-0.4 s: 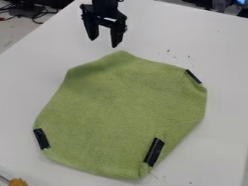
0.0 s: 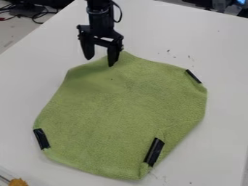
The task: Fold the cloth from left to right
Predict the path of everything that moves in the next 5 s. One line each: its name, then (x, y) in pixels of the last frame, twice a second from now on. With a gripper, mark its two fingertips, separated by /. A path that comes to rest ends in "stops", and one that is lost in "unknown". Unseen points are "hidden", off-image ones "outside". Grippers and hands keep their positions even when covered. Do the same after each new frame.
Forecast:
green cloth with black tape: (117, 115) (117, 115) (117, 115) (117, 115) (117, 115) (117, 115) (117, 115) (111, 116) (90, 124) (101, 116) (108, 115)
black robot gripper: (89, 60)/(110, 66) (63, 86)/(89, 91) (37, 113)/(67, 116) (22, 128)/(54, 130) (15, 137)/(46, 140) (15, 143)/(45, 146) (22, 141)/(44, 144) (27, 140)/(33, 142) (0, 137)/(1, 139) (33, 87)/(37, 88) (79, 83)/(84, 84)

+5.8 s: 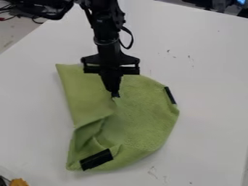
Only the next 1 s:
green cloth with black tape: (114, 112) (120, 109) (123, 109)
black robot gripper: (112, 92)/(116, 92) (123, 93)/(129, 94) (121, 93)/(133, 95)

